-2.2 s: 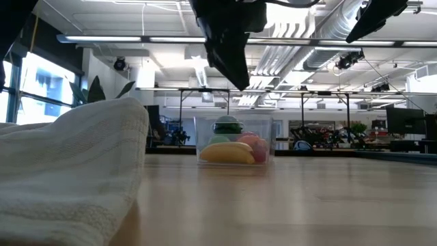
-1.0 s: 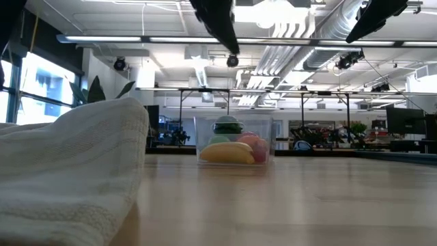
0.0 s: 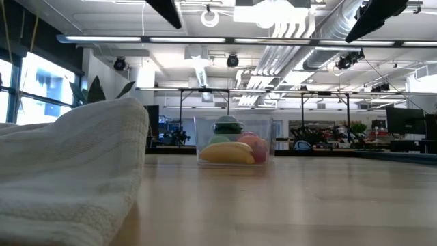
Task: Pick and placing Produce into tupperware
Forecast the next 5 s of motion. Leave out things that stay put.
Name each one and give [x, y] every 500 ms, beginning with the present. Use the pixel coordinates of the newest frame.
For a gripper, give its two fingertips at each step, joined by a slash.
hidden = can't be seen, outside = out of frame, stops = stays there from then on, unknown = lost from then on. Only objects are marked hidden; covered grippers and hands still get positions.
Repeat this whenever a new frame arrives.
robot's left gripper: [179, 28]/[179, 28] [176, 11]/[176, 11] [153, 2]/[153, 2] outside outside [94, 9]/[93, 9] [94, 8]/[94, 8] [110, 23]/[110, 23] [116, 39]/[116, 39] [117, 45]/[117, 45] [118, 60]/[118, 60]
robot's right gripper: [351, 36]/[347, 42] [350, 35]/[341, 37] [340, 28]/[337, 34] outside/[315, 7] outside outside outside outside [348, 8]/[342, 22] [344, 26]/[339, 39] [342, 65]/[339, 74]

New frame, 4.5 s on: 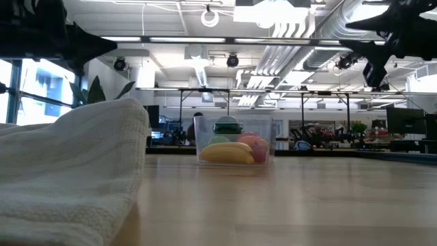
robot's left gripper: [117, 45]/[117, 45] [118, 60]/[118, 60] stops
robot's right gripper: [344, 26]/[339, 39] [342, 65]/[339, 74] [343, 69]/[339, 75] [340, 72]/[337, 74] stops

